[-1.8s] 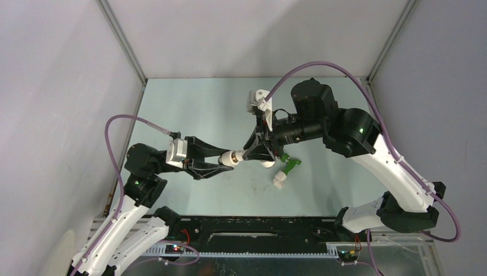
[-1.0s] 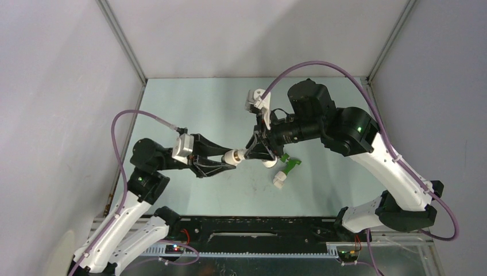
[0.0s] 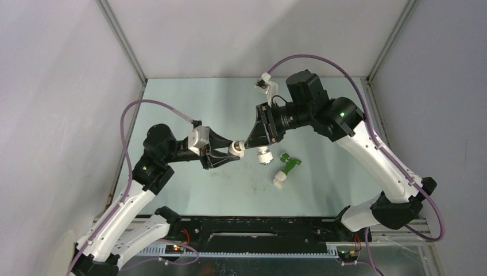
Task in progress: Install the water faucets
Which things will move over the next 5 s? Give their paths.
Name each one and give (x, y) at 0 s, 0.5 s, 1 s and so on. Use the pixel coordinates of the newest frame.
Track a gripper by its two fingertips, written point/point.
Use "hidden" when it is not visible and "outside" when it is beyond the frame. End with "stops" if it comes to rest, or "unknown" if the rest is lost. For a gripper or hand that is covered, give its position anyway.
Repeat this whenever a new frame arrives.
white pipe elbow fitting: (236, 149) (235, 147) (236, 152) (236, 156) (236, 159) (235, 164) (234, 168) (232, 170) (230, 167) (229, 162) (228, 160)
white faucet with brass thread: (258, 149) (256, 147) (257, 151) (258, 154) (259, 157) (259, 161) (258, 164) (257, 168) (259, 166) (269, 154) (263, 157)
robot's left gripper: (239, 147)/(240, 156) (238, 146)/(239, 155) (238, 151)/(239, 159) (238, 151)/(239, 160) (239, 157)/(239, 166) (238, 163)/(237, 172) (236, 167)/(235, 175) (235, 169)/(234, 178) (233, 162)/(232, 172) (235, 158)/(235, 168) (232, 156)/(232, 167)
robot's right gripper: (245, 146)/(247, 144) (243, 143)/(246, 142) (244, 149)/(247, 146) (245, 151)/(247, 146) (246, 157)/(248, 152) (246, 163)/(247, 157) (245, 166)/(246, 160) (248, 172)/(248, 167) (245, 163)/(246, 158) (255, 153)/(256, 147) (248, 154)/(248, 149)

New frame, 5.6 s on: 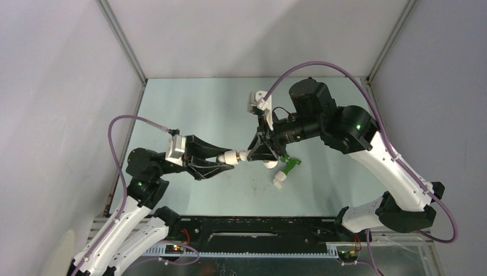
white pipe elbow fitting: (228, 158) (228, 155) (229, 152) (229, 150) (230, 147) (229, 141) (228, 138) (228, 139) (225, 144) (226, 152) (226, 161)
white faucet with brass thread: (260, 157) (261, 154) (263, 152) (263, 150) (263, 147) (263, 142) (262, 139) (261, 137) (267, 140) (267, 148) (266, 157)
robot's left gripper: (234, 153)/(234, 163) (234, 152)/(235, 162) (235, 148)/(236, 158) (236, 146)/(236, 156) (236, 143)/(237, 153) (235, 137)/(237, 148) (235, 133)/(236, 144) (232, 131)/(235, 141) (229, 137)/(232, 147) (236, 152)/(235, 163) (232, 157)/(230, 168)
robot's right gripper: (247, 156)/(248, 151) (246, 154)/(247, 149) (248, 149)/(248, 145) (248, 147)/(249, 143) (249, 142)/(249, 140) (248, 136)/(248, 135) (248, 132)/(248, 132) (246, 129)/(247, 130) (254, 132)/(255, 131) (259, 147)/(259, 141) (253, 157)/(253, 151)

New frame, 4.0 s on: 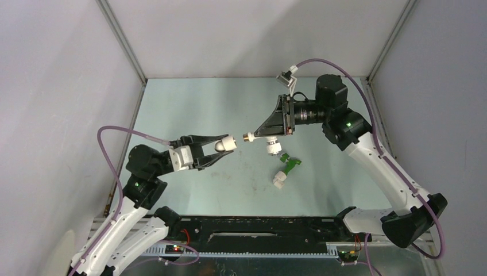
white pipe elbow fitting: (225, 144) (226, 153) (226, 161) (225, 161) (226, 160) (225, 158) (228, 152) (228, 146) (231, 149) (234, 147) (229, 153)
white faucet with brass thread: (268, 140) (267, 149) (266, 158) (261, 160) (260, 159) (258, 158) (260, 153) (262, 148) (263, 147) (264, 145) (287, 163)
robot's left gripper: (230, 138)/(233, 148) (236, 154)/(235, 164) (232, 157)/(229, 168) (232, 157)/(229, 168) (232, 156)/(229, 167) (233, 154)/(231, 164) (234, 148)/(234, 158) (235, 142)/(235, 153) (237, 146)/(237, 156) (238, 145)/(239, 154) (230, 146)/(234, 151)
robot's right gripper: (255, 133)/(255, 132) (260, 149)/(260, 143) (252, 156)/(253, 150) (248, 159)/(248, 153) (244, 158)/(244, 152) (243, 156)/(243, 150) (245, 150)/(246, 145) (247, 144)/(248, 142) (246, 141)/(247, 141) (249, 139)/(251, 138) (272, 146)/(274, 144)

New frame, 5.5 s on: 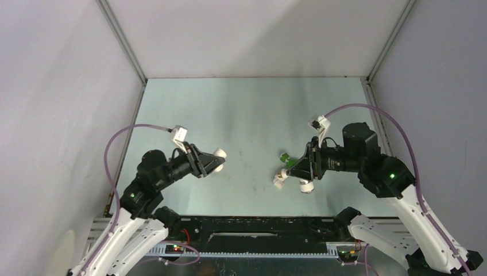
white pipe elbow fitting: (218, 159) (231, 173) (243, 187) (253, 172) (260, 173) (261, 172) (264, 175) (265, 176) (266, 174) (271, 173) hidden
white faucet with brass thread: (301, 177) (291, 177) (281, 178) (285, 177) (287, 181) (294, 179) (297, 180) (299, 181) (309, 175) (315, 173) (315, 175)
robot's left gripper: (220, 157)/(224, 158) (238, 181)/(242, 182) (244, 184)/(249, 184) (256, 171)/(262, 173) (251, 174)/(265, 175) (250, 166)/(264, 170) (258, 174)/(270, 175) (249, 174)/(264, 178) (259, 158)/(269, 171) (263, 168)/(269, 178) (267, 173)/(269, 177)
robot's right gripper: (287, 171)/(289, 168) (278, 178)/(281, 176) (271, 171)/(274, 169) (276, 172)/(279, 172) (279, 174)/(281, 174) (284, 172)/(286, 172) (288, 172)/(290, 172) (289, 173)/(291, 173) (300, 166)/(303, 166) (308, 165)/(310, 165) (307, 166)/(310, 166)

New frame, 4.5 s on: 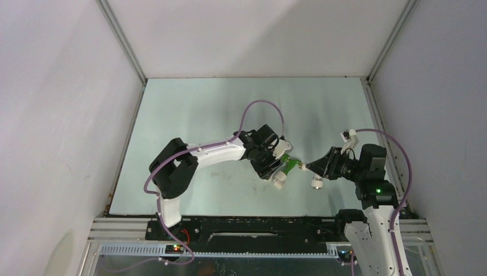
white pipe elbow fitting: (271, 173) hidden hidden (231, 167) (229, 163) (227, 161) (226, 161) (226, 160) (226, 159) stops
white faucet with brass thread: (316, 173) (315, 175) (308, 175) (275, 169) (263, 164) (258, 161) stops
robot's left gripper: (263, 168)/(269, 178) (267, 173)/(269, 177) (244, 161)/(248, 164) (234, 164)/(235, 165) (232, 160)/(231, 162) (231, 157)/(230, 159) (232, 160)/(230, 161) (232, 158)/(229, 160) (230, 155)/(228, 157) (229, 151)/(227, 153) (232, 151)/(230, 152)
robot's right gripper: (308, 165)/(310, 165) (307, 166)/(310, 166) (296, 172)/(299, 171) (262, 163)/(264, 161) (248, 157)/(249, 154) (245, 155)/(247, 152) (246, 154)/(247, 152) (245, 153)/(246, 150) (244, 153)/(245, 150) (243, 153)/(244, 150) (247, 152)/(247, 150)

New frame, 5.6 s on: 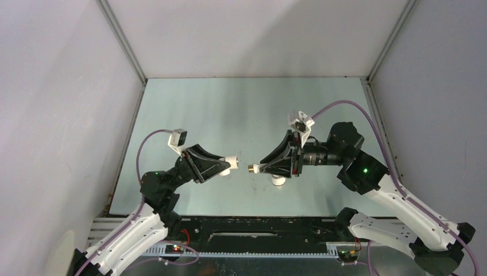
white faucet with brass thread: (272, 172) (264, 169) (258, 165) (257, 164) (256, 164) (256, 163) (256, 162) (256, 163) (258, 168) stops
robot's left gripper: (232, 160)/(230, 162) (231, 162)/(229, 163) (230, 161)/(227, 163) (230, 161)/(227, 163) (230, 161)/(227, 163) (230, 160)/(227, 162) (231, 159)/(229, 161) (229, 158)/(228, 162) (231, 163)/(229, 169) (233, 167)/(232, 174) (233, 163)/(233, 170)
robot's right gripper: (259, 167)/(260, 163) (249, 163)/(249, 159) (245, 160)/(246, 156) (244, 161)/(245, 156) (244, 161)/(244, 156) (243, 162)/(244, 158) (242, 160)/(243, 156) (241, 158)/(241, 156) (242, 163)/(242, 162) (244, 167)/(244, 166) (245, 163)/(245, 161)

